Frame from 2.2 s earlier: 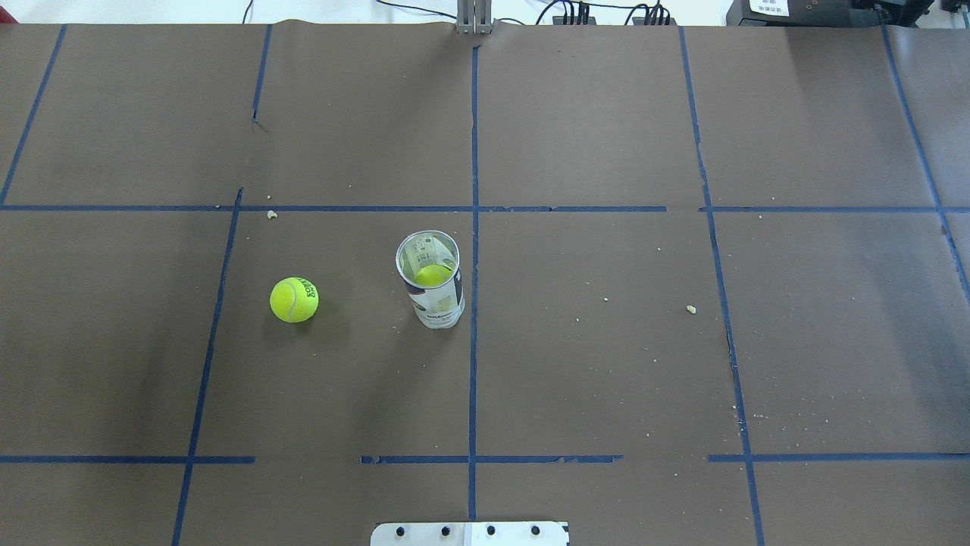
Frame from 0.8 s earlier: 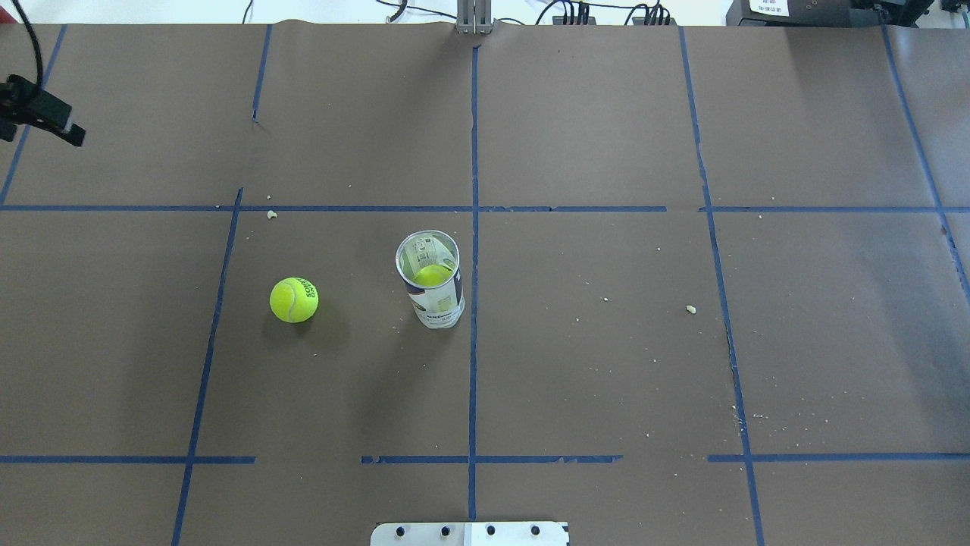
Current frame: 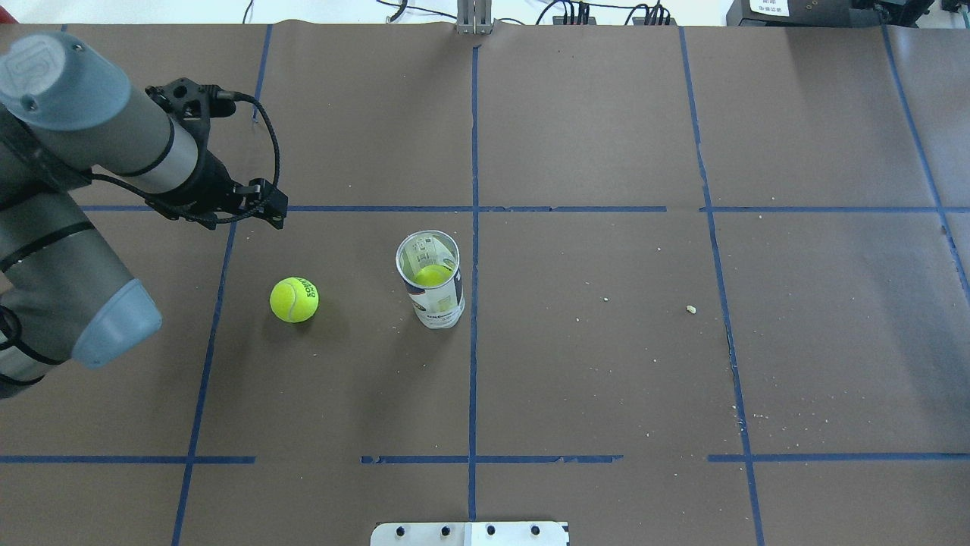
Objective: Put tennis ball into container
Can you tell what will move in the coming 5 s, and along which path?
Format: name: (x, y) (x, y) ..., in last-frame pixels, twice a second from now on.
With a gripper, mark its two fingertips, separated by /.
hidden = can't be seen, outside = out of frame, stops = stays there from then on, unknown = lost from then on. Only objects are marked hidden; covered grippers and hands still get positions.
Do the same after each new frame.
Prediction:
yellow tennis ball: (294, 300) (294, 300) (294, 300) (294, 300) (294, 300) (296, 299) (297, 297) (269, 248) (275, 213) (357, 224) (411, 235)
robot's left gripper: (216, 222)/(277, 223) (246, 262)/(305, 262) (259, 281)/(316, 282) (265, 291)/(321, 292) (268, 294)/(323, 296) (271, 300)/(325, 302) (280, 298)/(318, 300) (250, 257)/(294, 257) (239, 213)/(295, 210) (349, 238)/(405, 231) (385, 245)/(437, 238)

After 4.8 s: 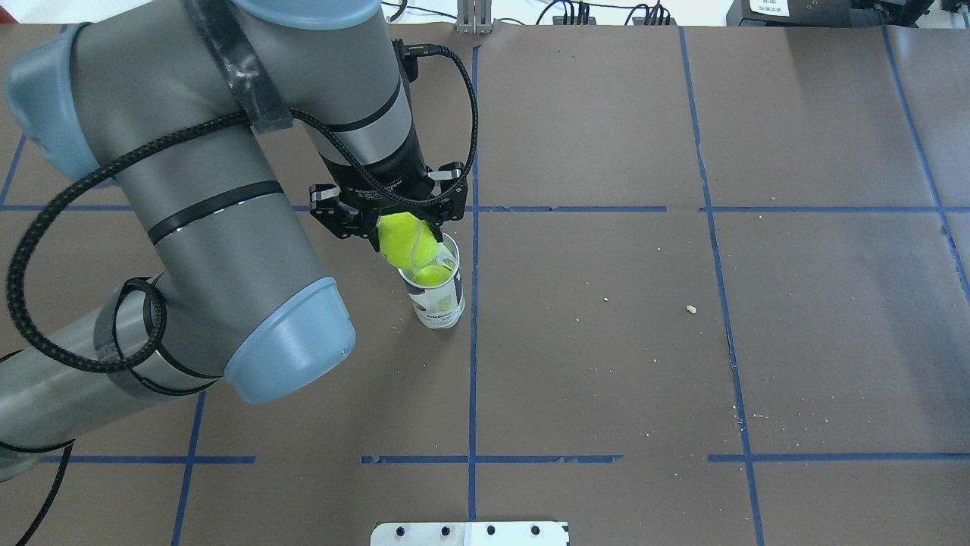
yellow tennis ball: (408, 238) (416, 231) (421, 231) (421, 240) (427, 258) (429, 267) stops
robot's left gripper: (381, 246)/(434, 238) (392, 239)/(442, 232) (397, 237)/(446, 230) (396, 245)/(445, 239) (390, 254)/(458, 245) (380, 254)/(456, 245) (303, 210)/(377, 216) (104, 111)/(174, 125) outside outside outside

